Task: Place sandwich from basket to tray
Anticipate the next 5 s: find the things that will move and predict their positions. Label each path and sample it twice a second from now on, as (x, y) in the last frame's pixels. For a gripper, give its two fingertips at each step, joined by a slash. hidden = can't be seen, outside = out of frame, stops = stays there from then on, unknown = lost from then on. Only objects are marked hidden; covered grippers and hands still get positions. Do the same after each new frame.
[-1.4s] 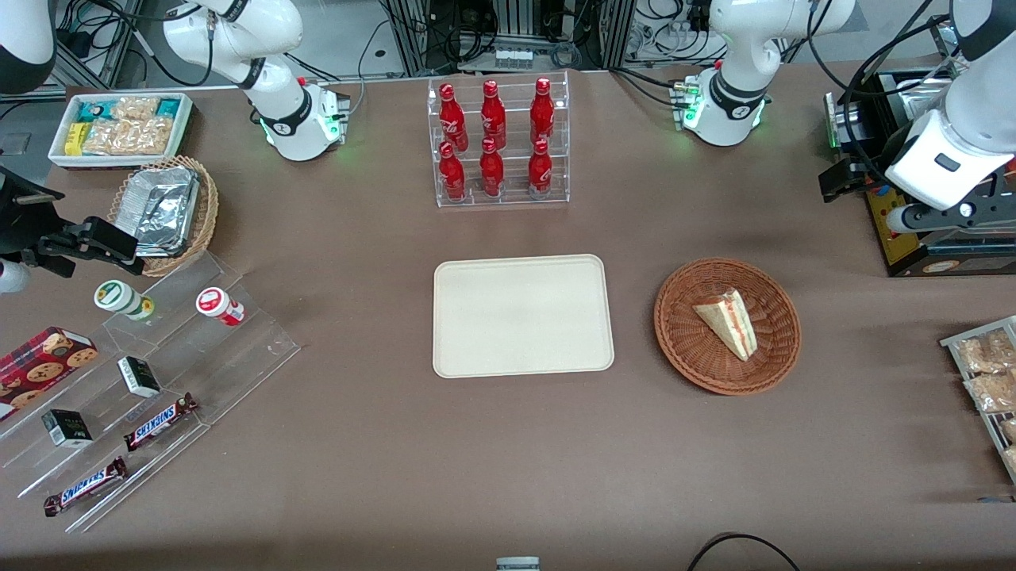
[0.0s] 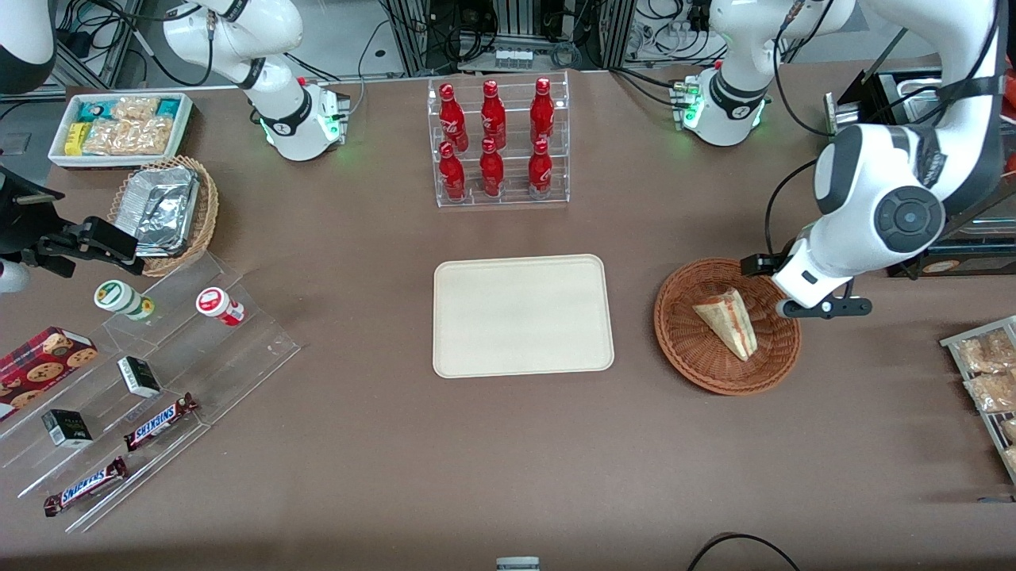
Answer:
wrapped triangular sandwich: (727, 322) (727, 322) (727, 322) (727, 322) (727, 322) (730, 323) (707, 300) (634, 305) (561, 311) (527, 312) (514, 312)
gripper: (751, 272)/(801, 270) (737, 291)/(781, 281) (724, 313)/(755, 285) (718, 322)/(747, 293) (716, 320)/(741, 294) (725, 313)/(734, 304) (709, 283)/(715, 279) (633, 274)/(640, 272) (560, 280)/(566, 278) (523, 287)/(530, 285) (511, 295)/(517, 293)

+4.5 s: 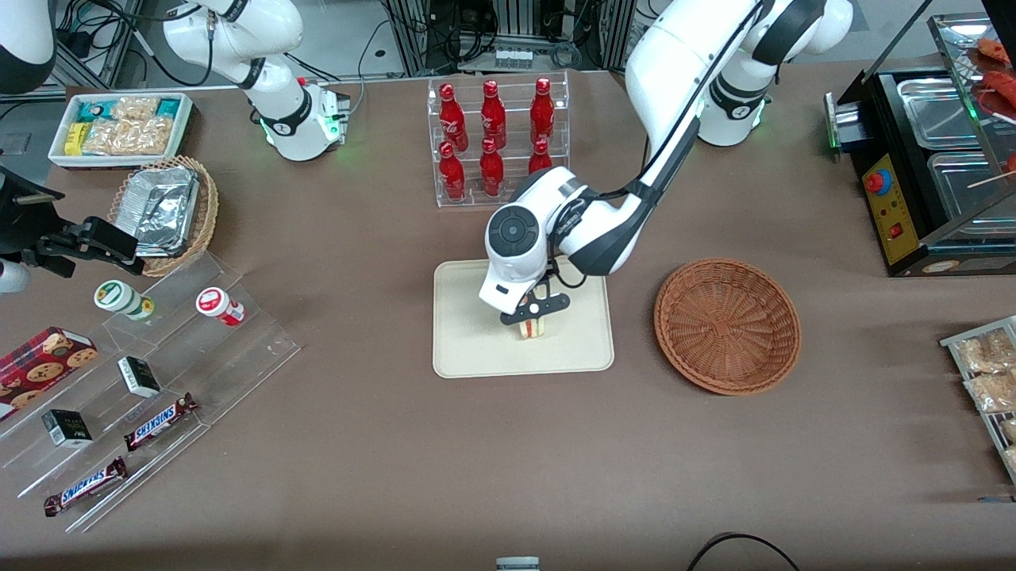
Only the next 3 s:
gripper: (523, 287)/(530, 285) (511, 295)/(517, 293) (495, 301)/(525, 292) (509, 282)/(555, 270) (574, 286)/(624, 274) (651, 279)/(705, 271) (737, 248)/(797, 246)

